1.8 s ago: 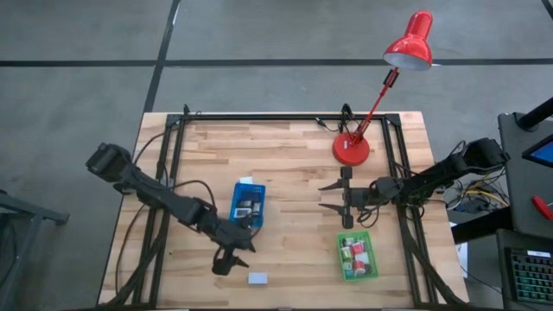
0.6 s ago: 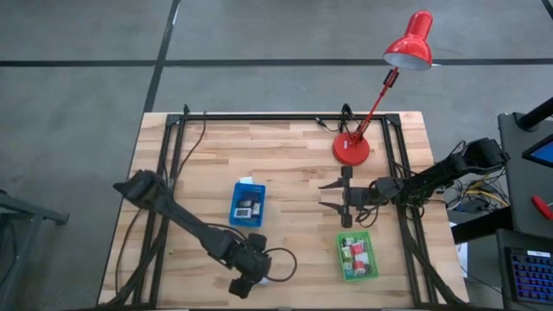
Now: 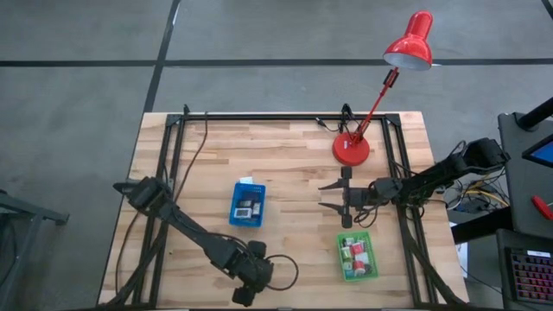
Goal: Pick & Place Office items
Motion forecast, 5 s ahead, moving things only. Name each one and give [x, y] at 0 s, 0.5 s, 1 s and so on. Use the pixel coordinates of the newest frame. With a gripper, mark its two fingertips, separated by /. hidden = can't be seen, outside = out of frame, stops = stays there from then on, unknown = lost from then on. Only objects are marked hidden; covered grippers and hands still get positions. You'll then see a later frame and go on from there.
pale blue-white box: hidden hidden hidden hidden hidden hidden hidden hidden hidden [260, 249] [254, 227]
robot's left gripper: [264, 266]/[257, 291] [262, 267]/[258, 292] [261, 267]/[257, 291] [261, 268]/[258, 286] [260, 269]/[259, 280] [260, 270]/[259, 279] [259, 270]/[257, 279] [260, 269]/[257, 278] [269, 268]/[266, 278] [266, 246]/[264, 255] [257, 222]/[255, 232]

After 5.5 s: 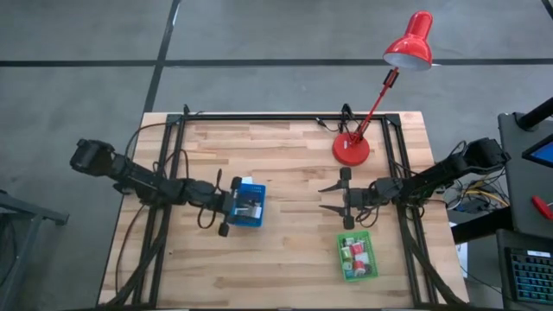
pale blue-white box: [252, 211] [251, 206] [249, 200] stops
robot's left gripper: [257, 209]/[255, 219] [254, 204]/[252, 213] [254, 199]/[252, 207] [252, 193]/[251, 202] [249, 193]/[248, 201] [248, 197]/[247, 205] [250, 196]/[248, 207] [254, 193]/[251, 209] [257, 189]/[253, 206] [239, 181]/[235, 200] [220, 181]/[214, 200]
robot's right gripper: [319, 204]/[318, 192] [319, 206]/[318, 193] [318, 205]/[317, 192] [318, 205]/[317, 193] [318, 205]/[317, 192] [318, 205]/[317, 192] [318, 204]/[317, 191] [318, 204]/[317, 191] [319, 201]/[318, 189] [328, 201]/[326, 188] [345, 193]/[344, 180]

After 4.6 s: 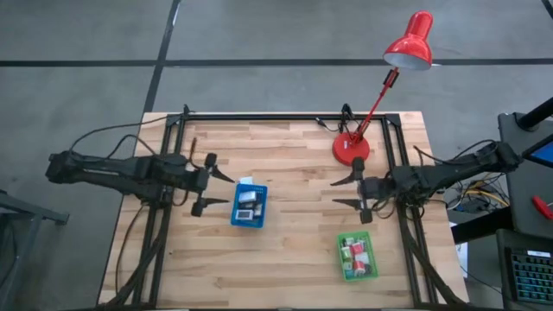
robot's left gripper: [235, 182]/[231, 201] [216, 180]/[211, 199] [208, 179]/[203, 198] [207, 174]/[204, 193] [211, 172]/[210, 190] [212, 169]/[213, 186] [212, 169]/[213, 187] [214, 171]/[213, 189] [216, 170]/[216, 186] [215, 167]/[217, 180] [218, 165]/[219, 181]
robot's right gripper: [331, 199]/[330, 187] [348, 193]/[346, 180] [356, 192]/[355, 179] [357, 189]/[356, 177] [351, 191]/[351, 179] stops

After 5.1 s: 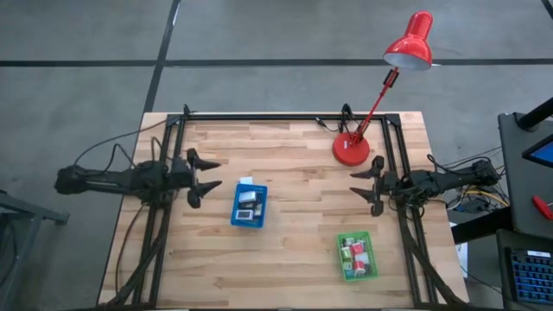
small white box: [246, 181] [246, 181] [246, 181] [246, 181] hidden hidden hidden hidden hidden [258, 162] [269, 163]
robot's left gripper: [220, 165]/[222, 182] [238, 153]/[244, 171] [239, 149]/[241, 168] [242, 158]/[243, 175] [246, 166]/[245, 181] [247, 173]/[247, 189] [244, 173]/[244, 189] [242, 178]/[242, 188] [241, 176]/[241, 184] [248, 163]/[248, 172] [266, 161]/[266, 169]

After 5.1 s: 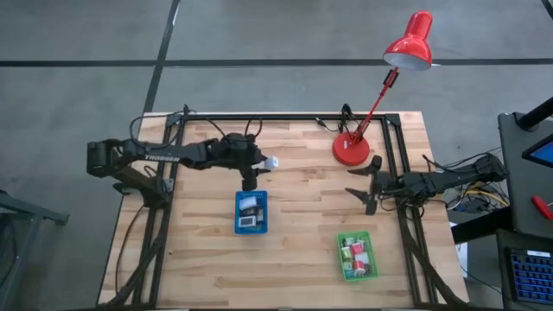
small white box: [271, 163] [281, 175] [290, 186] [296, 194] [299, 199] [301, 203] [307, 212] [316, 224] [326, 233] [332, 228] [308, 189]
robot's left gripper: [269, 162]/[269, 170] [280, 169]/[279, 178] [291, 186]/[289, 196] [299, 191]/[296, 201] [300, 192]/[296, 202] [302, 202]/[298, 211] [307, 204]/[303, 214] [316, 216]/[311, 224] [327, 225]/[320, 232] [335, 227]/[329, 236] [307, 186]/[306, 196]
robot's right gripper: [345, 188]/[347, 173] [347, 181]/[351, 165] [347, 176]/[352, 161] [346, 175]/[352, 161] [346, 175]/[351, 161] [346, 175]/[351, 161] [346, 175]/[351, 161] [346, 174]/[352, 160] [346, 174]/[352, 160] [344, 184]/[347, 170] [344, 189]/[345, 175]

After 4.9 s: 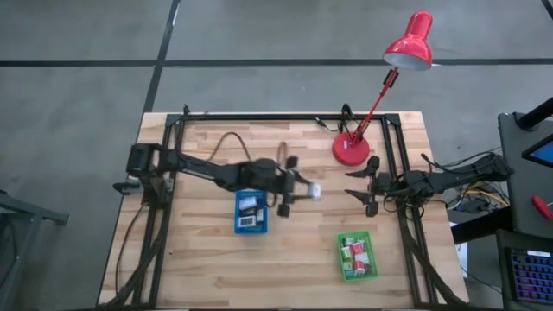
small white box: [314, 191] [298, 186] [296, 185] [296, 186] [296, 186] [296, 186] [296, 187] [296, 187] [298, 189] [307, 199] [316, 209]
robot's left gripper: [315, 190]/[313, 200] [297, 181]/[297, 191] [297, 183]/[296, 193] [297, 183]/[296, 193] [297, 183]/[296, 193] [297, 183]/[296, 192] [297, 183]/[296, 192] [297, 183]/[296, 193] [295, 182]/[294, 195] [283, 177]/[280, 201] [273, 176]/[271, 200]
robot's right gripper: [344, 190]/[345, 176] [328, 190]/[329, 176] [305, 190]/[305, 176] [297, 193]/[296, 178] [296, 193]/[295, 178] [291, 195]/[290, 181] [290, 193]/[289, 183] [290, 197]/[289, 187] [291, 198]/[289, 189] [292, 204]/[290, 194] [309, 214]/[308, 205]

